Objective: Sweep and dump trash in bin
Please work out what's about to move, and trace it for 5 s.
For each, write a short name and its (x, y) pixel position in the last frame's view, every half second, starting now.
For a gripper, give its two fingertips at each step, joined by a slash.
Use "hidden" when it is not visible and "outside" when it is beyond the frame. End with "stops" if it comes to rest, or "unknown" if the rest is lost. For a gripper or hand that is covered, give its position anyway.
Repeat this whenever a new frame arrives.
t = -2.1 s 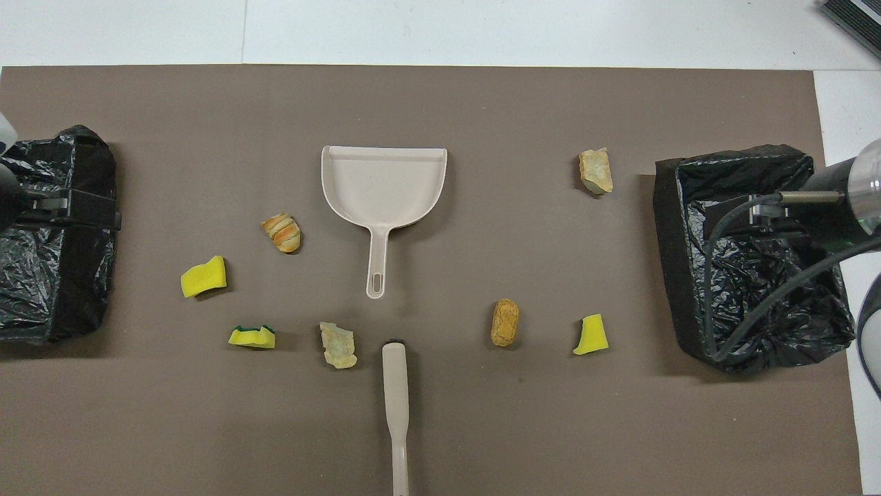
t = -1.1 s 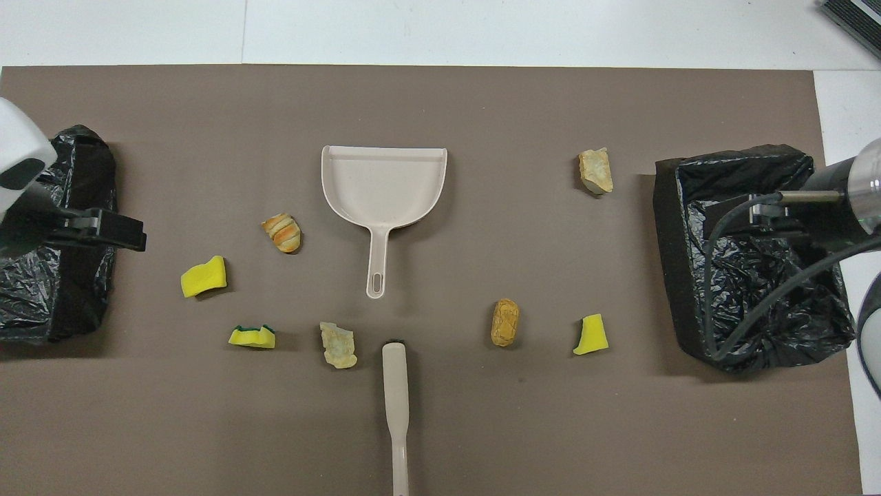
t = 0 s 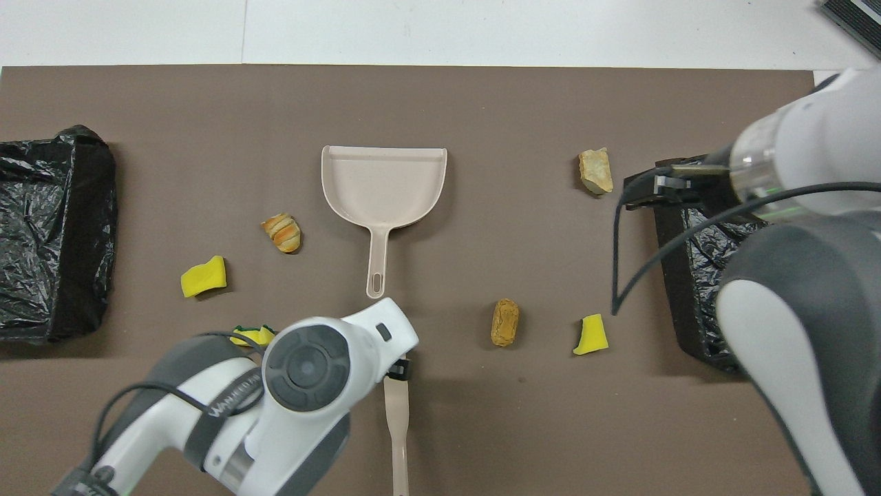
beige dustpan: (383, 198) (383, 198) (383, 198) (383, 198) (382, 198) (384, 189) (392, 172) (405, 179) (427, 215) (447, 239) (447, 239)
beige hand brush: (396, 420) (396, 420) (396, 420) (404, 420) (374, 416) (326, 403) (266, 367) (195, 321) (166, 292) (207, 259) (279, 244)
yellow sponge piece: (204, 277) (204, 277) (204, 277) (204, 277) (204, 277) (204, 277) (204, 277) (204, 277) (209, 269) (243, 245) (310, 227)
striped toy croissant: (282, 233) (282, 233) (282, 233) (282, 233) (282, 233) (282, 233) (282, 233) (282, 233) (282, 233) (295, 231) (338, 230)
pale lumpy food scrap: hidden (337, 344) (337, 344) hidden hidden (326, 340) hidden (302, 329) stops
robot's left gripper: (391, 363)/(336, 353) (419, 453)/(365, 443) (419, 469)/(382, 464) (406, 468)/(391, 466) (374, 464)/(358, 464) (333, 453)/(317, 454) (279, 411)/(262, 413) (190, 352)/(173, 355) (173, 332)/(157, 334) (206, 286)/(190, 287) (277, 278)/(263, 277)
robot's right gripper: (697, 208)/(626, 202) (541, 203)/(480, 195) (438, 222)/(383, 215) (399, 246)/(347, 245) (397, 247)/(353, 246) (383, 253)/(366, 252) (416, 221)/(398, 224) (465, 210)/(454, 224) (493, 211)/(491, 229) (516, 220)/(519, 237) (505, 214)/(508, 231)

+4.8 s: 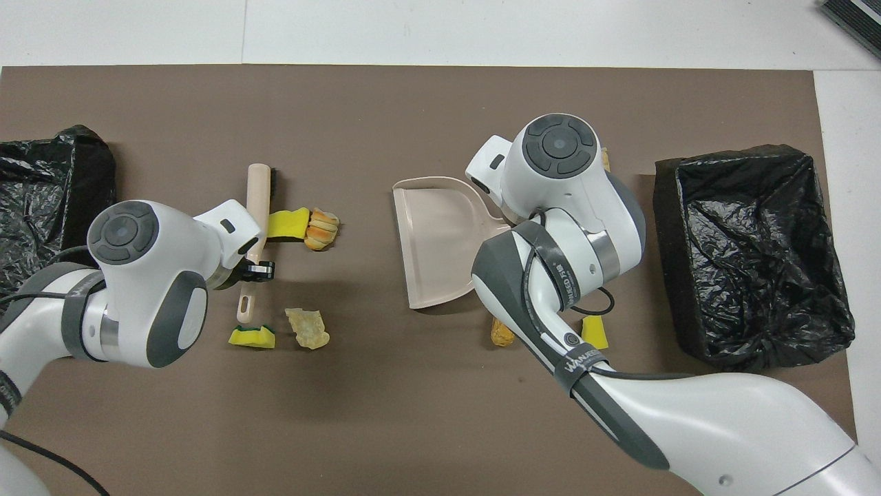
beige dustpan: (450, 240) (439, 237) (435, 234) (420, 239) (396, 251) (392, 260) (395, 265) (395, 264) (399, 258) (428, 233) (536, 209)
beige hand brush: (255, 238) (330, 256) (351, 274) (299, 296) (245, 337) (260, 355) (299, 337) (351, 316) (351, 321) (325, 317) (296, 302)
yellow sponge piece: (288, 225) (356, 233) (400, 279) (394, 291) (367, 297) (362, 307) (369, 308) (382, 278) (391, 275) (420, 243) (529, 220)
striped toy croissant: (321, 229) (374, 231) (427, 250) (427, 262) (402, 273) (397, 283) (400, 285) (408, 275) (416, 271) (446, 243) (555, 221)
yellow and green sponge scrap: (252, 336) hidden hidden hidden (259, 314) (277, 304) (310, 280) (348, 237) (366, 221) (393, 190) (496, 162)
pale lumpy food scrap: (307, 328) (307, 328) hidden (307, 328) (307, 328) (313, 325) (329, 309) (366, 260) (386, 249) (415, 218) (522, 191)
robot's left gripper: (257, 274)/(243, 273) (328, 293)/(315, 291) (380, 314)/(366, 315) (309, 326)/(294, 332) (253, 356)/(238, 365) (266, 391)/(251, 400) (328, 366)/(316, 375) (378, 345)/(364, 351) (365, 356)/(351, 359) (337, 352)/(322, 355) (309, 340)/(292, 343)
robot's right gripper: (512, 217)/(515, 234) (501, 214)/(504, 231) (497, 213)/(499, 229) (488, 217)/(491, 233) (451, 238)/(453, 254) (450, 242)/(451, 258) (454, 244)/(456, 261) (454, 244)/(457, 261) (462, 239)/(464, 256) (494, 215)/(496, 233) (609, 194)/(611, 213)

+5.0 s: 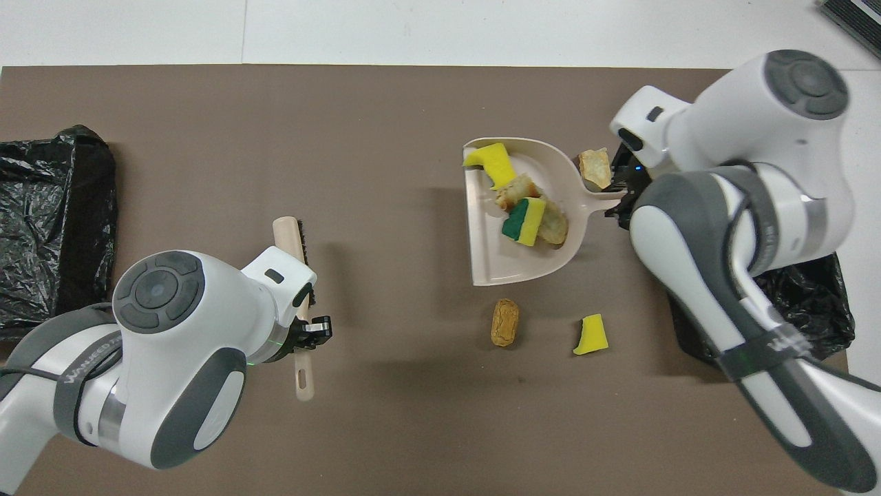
beige dustpan: (530, 209) (680, 199) (795, 242) (791, 238) (809, 232) (851, 219) (745, 180) (605, 120) (503, 93) (412, 125) (362, 171)
beige hand brush: (295, 300) (319, 345) (353, 382) (349, 391) (347, 395) (351, 397) (359, 397) stops
yellow sponge piece: (523, 220) (673, 210) (789, 254) (752, 258) (721, 279) (712, 297) (712, 298) hidden (712, 298) stops
striped toy croissant: (549, 222) (695, 214) (815, 253) (785, 257) (753, 274) (742, 283) (742, 282) hidden (742, 282) stops
yellow and green sponge scrap: (490, 163) (637, 150) (749, 196) (730, 196) (720, 202) (720, 207) hidden hidden (720, 207) stops
pale lumpy food scrap: (516, 192) (665, 182) (779, 225) (750, 227) (727, 243) (724, 252) (724, 252) hidden (724, 252) stops
robot's left gripper: (308, 339)/(292, 342) (331, 386)/(314, 388) (366, 422)/(350, 424) (359, 434)/(344, 436) (359, 434)/(344, 436) (365, 432)/(340, 436) (357, 395)/(300, 408) (264, 320)/(204, 330) (194, 261)/(132, 264) (167, 235)/(99, 236) (137, 225)/(64, 222)
robot's right gripper: (603, 195)/(605, 214) (758, 185)/(761, 204) outside outside outside outside (855, 182)/(848, 206) (674, 173)/(656, 188) (533, 153)/(513, 158) (419, 192)/(401, 192) (374, 231)/(356, 233)

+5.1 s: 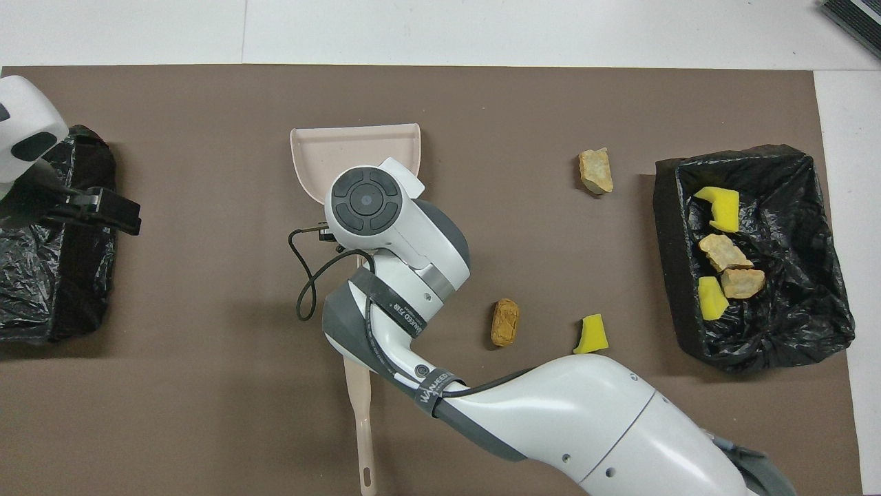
robot's left gripper: (130, 225)/(57, 221) (101, 222)/(27, 217) (95, 221)/(19, 216) (95, 219)/(18, 215) (94, 219)/(18, 214) (94, 219)/(18, 214) (93, 219)/(17, 214) (96, 223)/(20, 218) (242, 212)/(178, 211) (368, 227)/(315, 228) (380, 245)/(330, 245)
robot's right gripper: (372, 234)/(355, 235) (373, 237)/(347, 239) (406, 182)/(351, 178) (559, 116)/(498, 95) (673, 150)/(597, 136) (743, 202)/(654, 196) (753, 239)/(665, 235) (767, 233)/(682, 229) (766, 234)/(682, 230) (766, 241)/(682, 238) (768, 245)/(683, 242)

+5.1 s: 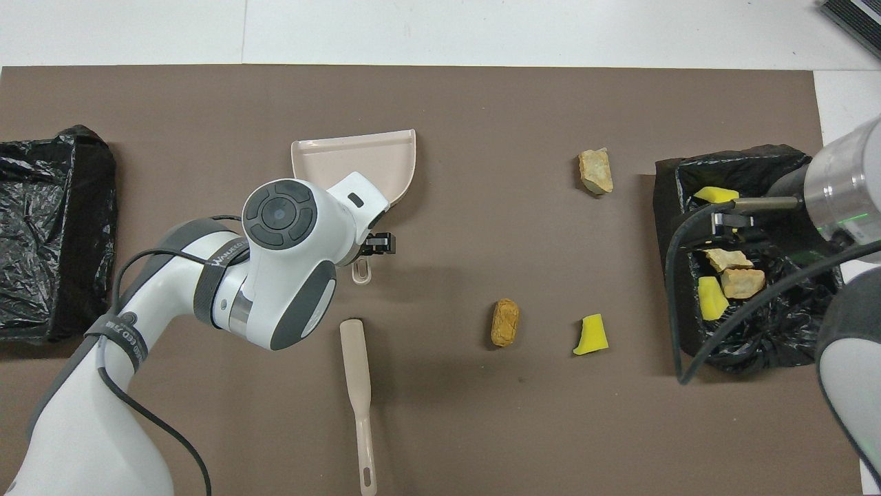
beige dustpan: (355, 183) (356, 181) (352, 171) (306, 144) (263, 143) (236, 152) (224, 172) (228, 198) (239, 208) (244, 211) (273, 222)
beige hand brush: (359, 397) (359, 397) (359, 397) (359, 397) (359, 397) (359, 397) (359, 397) (359, 397) (359, 392) (361, 380) (438, 316)
robot's left gripper: (378, 246)/(331, 247) (383, 251)/(354, 251) (362, 241)/(344, 242) (274, 204)/(255, 201) (207, 204)/(191, 194) (158, 206)/(145, 193) (130, 213)/(122, 196) (136, 231)/(131, 214) (139, 232)/(136, 215) (145, 231)/(143, 214) (176, 233)/(175, 215)
robot's right gripper: (767, 247)/(682, 244) (768, 267)/(681, 264) (762, 277)/(678, 273) (712, 309)/(632, 314) (556, 369)/(483, 381) (437, 435)/(374, 447) (406, 455)/(349, 467) (395, 458)/(347, 468) (381, 461)/(354, 467) (375, 445)/(359, 447) (442, 401)/(425, 399)

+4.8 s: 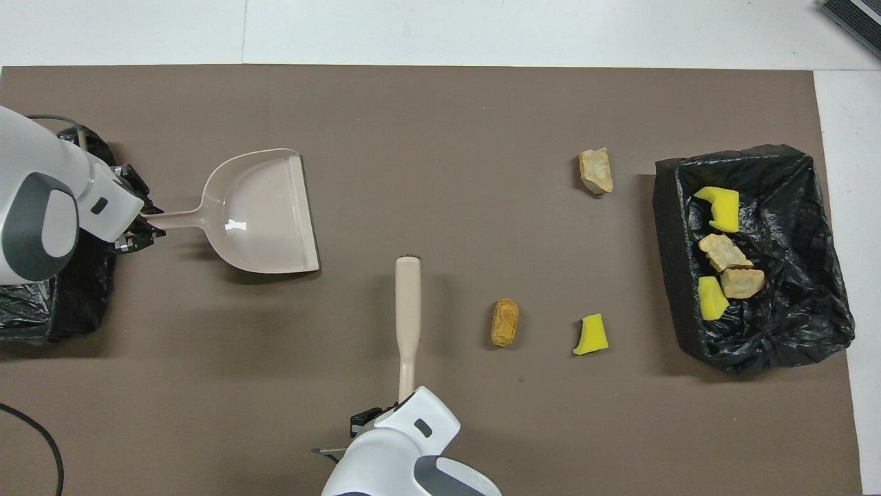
beige dustpan: (253, 214) (312, 239) (357, 259) (360, 254) (362, 252) (361, 253) (361, 254) (360, 254) (355, 257) (358, 257) (376, 255)
beige hand brush: (407, 340) (502, 265) (582, 180) (612, 172) (566, 194) (470, 233) (501, 238) (579, 299) (623, 355) (618, 378) (538, 350)
tan angular bread chunk: (595, 171) (595, 171) (595, 171) (598, 172) (551, 192) (446, 231) stops
orange-brown nugget: (505, 322) (505, 322) (505, 322) (505, 322) (505, 322) hidden (505, 322) (505, 322) (505, 322) (502, 321) (484, 316)
small yellow sponge wedge: (592, 335) (592, 335) (592, 335) (592, 335) (592, 335) hidden hidden (592, 335) (592, 335) (581, 329) (526, 302)
robot's left gripper: (156, 231)/(154, 213) (227, 250)/(226, 233) (268, 276)/(266, 258) (270, 277)/(266, 260) (275, 281)/(272, 263) (275, 284)/(271, 267) (275, 285)/(270, 268) (273, 286)/(269, 269) (265, 284)/(261, 266) (267, 282)/(264, 264) (284, 265)/(283, 247)
robot's right gripper: (414, 408)/(398, 408) (526, 344)/(509, 343) (605, 239)/(589, 242) (657, 211)/(642, 216) (596, 247)/(583, 251) (483, 294)/(469, 295) (504, 298)/(488, 299) (592, 362)/(576, 360) (627, 424)/(611, 420) (616, 451)/(600, 446) (522, 430)/(508, 424)

